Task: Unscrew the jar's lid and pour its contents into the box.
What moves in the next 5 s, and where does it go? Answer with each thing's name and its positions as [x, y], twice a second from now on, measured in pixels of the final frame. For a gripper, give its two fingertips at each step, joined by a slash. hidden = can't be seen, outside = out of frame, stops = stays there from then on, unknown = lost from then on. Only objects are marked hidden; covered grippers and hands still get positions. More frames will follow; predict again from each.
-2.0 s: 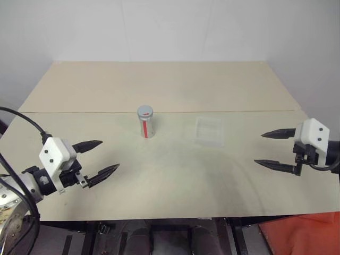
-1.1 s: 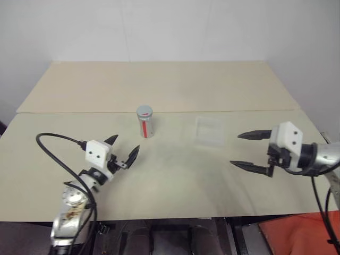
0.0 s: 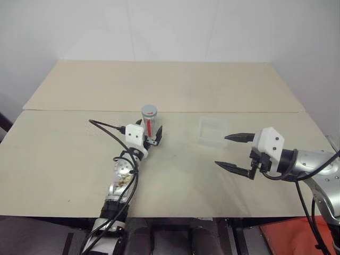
silver jar with red stripe: [150, 125] [150, 125] [156, 125] [171, 128] [182, 138] [183, 138] [184, 140] [183, 150] [178, 151] [172, 135] [171, 129]
gray lid with red mark: [149, 112] [149, 111] [155, 112] [172, 117] [184, 127] [185, 127] [186, 129] [184, 139] [177, 139] [172, 125] [171, 118]
left gripper: [142, 119]/[162, 125] [142, 115]/[159, 119] [149, 117]/[164, 120] [165, 120]/[179, 128] [176, 128]/[189, 143] [177, 129]/[190, 144] [178, 131]/[191, 145] [180, 139]/[193, 156] [175, 139]/[189, 155] [167, 126]/[181, 139] [165, 121]/[178, 134]
right gripper: [224, 138]/[215, 162] [224, 138]/[214, 162] [218, 129]/[205, 151] [203, 111]/[185, 131] [187, 112]/[168, 132] [187, 115]/[169, 133] [184, 118]/[173, 134] [173, 130]/[177, 151] [176, 121]/[186, 150] [184, 110]/[173, 137] [182, 104]/[162, 124]

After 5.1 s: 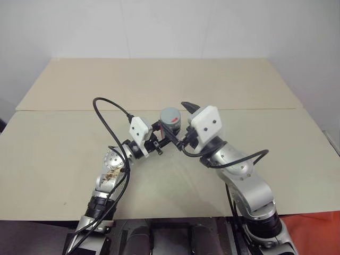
silver jar with red stripe: [171, 128] [171, 130] [170, 133] [177, 150] [175, 154] [176, 150] [175, 135] [174, 135] [171, 135] [168, 136] [167, 138]
gray lid with red mark: [171, 117] [170, 119] [170, 122] [176, 141] [175, 143] [176, 139] [176, 125] [175, 125] [169, 125] [167, 125] [165, 126]
left gripper: [165, 120]/[178, 134] [164, 122]/[177, 135] [165, 127]/[178, 139] [174, 140]/[188, 157] [172, 142]/[185, 159] [173, 138]/[187, 154] [169, 126]/[184, 139] [168, 128]/[182, 142] [165, 129]/[179, 142] [163, 128]/[178, 141] [161, 128]/[177, 140]
right gripper: [181, 103]/[160, 122] [178, 105]/[156, 121] [173, 111]/[157, 126] [168, 129]/[173, 152] [164, 133]/[176, 155] [183, 119]/[188, 151] [172, 107]/[155, 133] [174, 105]/[155, 126] [174, 108]/[156, 129] [185, 110]/[167, 133] [199, 108]/[182, 130]

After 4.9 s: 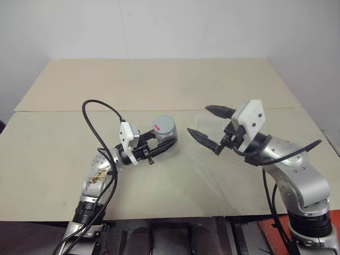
silver jar with red stripe: [166, 138] [168, 138] [168, 138] [169, 138] [169, 140] [169, 143] [169, 142] [166, 130] [169, 126] [204, 103] [217, 103]
gray lid with red mark: [164, 126] [166, 127] [167, 128] [168, 129] [170, 126] [172, 123] [197, 120] [256, 160] [254, 173] [258, 175] [258, 175]
left gripper: [161, 128]/[177, 140] [162, 129]/[177, 142] [163, 129]/[178, 143] [164, 130]/[178, 145] [164, 132]/[178, 146] [165, 134]/[178, 147] [164, 133]/[178, 146] [161, 122]/[175, 132] [164, 119]/[178, 129] [205, 98]/[207, 108] [223, 99]/[227, 101]
right gripper: [205, 107]/[187, 129] [176, 112]/[160, 137] [173, 112]/[157, 136] [170, 115]/[156, 134] [171, 113]/[158, 131] [172, 111]/[160, 128] [197, 111]/[185, 123] [259, 154]/[244, 158] [256, 166]/[239, 172] [261, 138]/[238, 149] [265, 142]/[239, 152]

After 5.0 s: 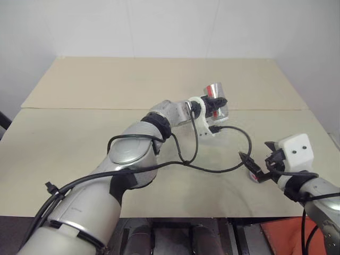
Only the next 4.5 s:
silver jar with red stripe: [217, 103] [200, 101] [179, 99] [156, 101] [146, 112] [137, 122] [135, 125] stops
gray lid with red mark: [258, 175] [257, 174] [256, 173] [257, 173] [255, 172] [253, 171] [254, 171] [251, 170] stops
left gripper: [223, 99]/[227, 101] [202, 98]/[210, 101] [178, 96]/[189, 101] [149, 99]/[164, 101] [139, 112]/[157, 115] [129, 125]/[149, 128] [121, 136]/[142, 144] [120, 140]/[137, 161] [106, 142]/[122, 165] [82, 147]/[103, 170]
right gripper: [265, 142]/[239, 152] [259, 141]/[235, 151] [253, 139]/[230, 149] [245, 137]/[224, 147] [243, 137]/[222, 147] [241, 137]/[221, 148] [239, 137]/[222, 152] [251, 143]/[241, 166] [243, 139]/[239, 165] [228, 142]/[228, 171]

